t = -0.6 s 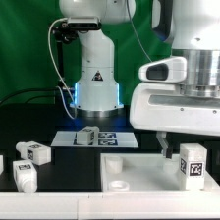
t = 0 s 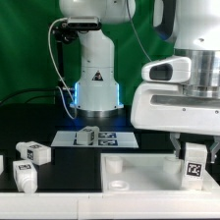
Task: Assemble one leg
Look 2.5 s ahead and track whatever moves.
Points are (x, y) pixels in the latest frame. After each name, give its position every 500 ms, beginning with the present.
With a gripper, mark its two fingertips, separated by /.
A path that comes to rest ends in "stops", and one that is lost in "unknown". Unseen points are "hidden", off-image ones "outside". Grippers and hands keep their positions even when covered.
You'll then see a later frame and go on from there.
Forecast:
gripper: (185, 158)/(204, 161) (191, 157)/(207, 163) (195, 159)/(200, 164) (197, 159)/(198, 164) (198, 157)/(198, 167) (201, 139)/(208, 147)

